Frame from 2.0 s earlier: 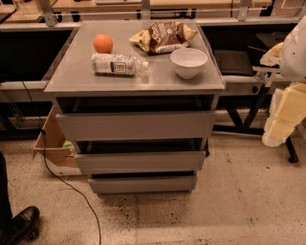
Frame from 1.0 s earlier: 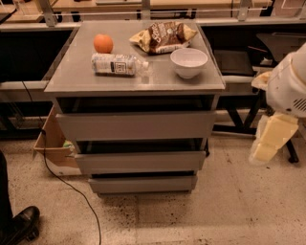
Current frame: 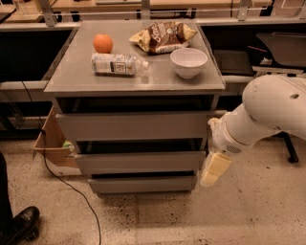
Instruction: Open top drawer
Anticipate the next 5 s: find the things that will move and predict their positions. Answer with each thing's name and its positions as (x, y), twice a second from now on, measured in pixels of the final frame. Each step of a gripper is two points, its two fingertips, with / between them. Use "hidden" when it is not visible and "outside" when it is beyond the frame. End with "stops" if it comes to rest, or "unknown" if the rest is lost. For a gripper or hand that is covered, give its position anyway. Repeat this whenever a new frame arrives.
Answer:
grey top drawer: (136, 119) (136, 119) (136, 119) (136, 119) (136, 119) (136, 119) (136, 119) (136, 119) (136, 121) (135, 124) (135, 125)
robot gripper with yellow fingers: (204, 184)/(209, 122) (196, 180)/(203, 120) (185, 171)/(196, 117) (180, 162)/(193, 112) (178, 155)/(192, 109) (176, 151)/(190, 106) (175, 146)/(189, 103) (174, 140)/(187, 106) (175, 134)/(184, 111) (176, 131)/(181, 118) (176, 133)/(179, 122)

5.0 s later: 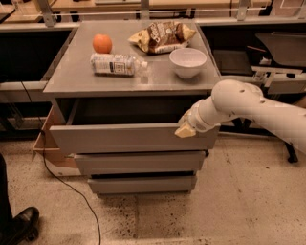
grey top drawer: (135, 125) (135, 126) (135, 128) (135, 130) (135, 133) (135, 134) (135, 134) (135, 134) (135, 134) (135, 134) (134, 138)
robot gripper with yellow fingers: (176, 133)/(179, 122) (177, 135)/(180, 124) (178, 138)/(180, 127) (180, 154)/(186, 127) (183, 163)/(190, 126) (186, 155)/(191, 125) (188, 132)/(191, 127) (183, 131)/(185, 126) (177, 131)/(180, 127) (175, 135)/(178, 131) (176, 145)/(178, 140)

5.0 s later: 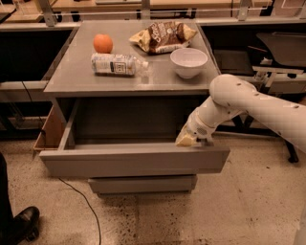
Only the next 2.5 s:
grey top drawer: (134, 138) (134, 144) (134, 149) (134, 153) stops
robot gripper with yellow fingers: (176, 145)/(178, 140) (181, 155)/(181, 151) (185, 165)/(185, 160) (188, 174)/(188, 169) (193, 172)/(193, 167) (209, 152)/(209, 148)

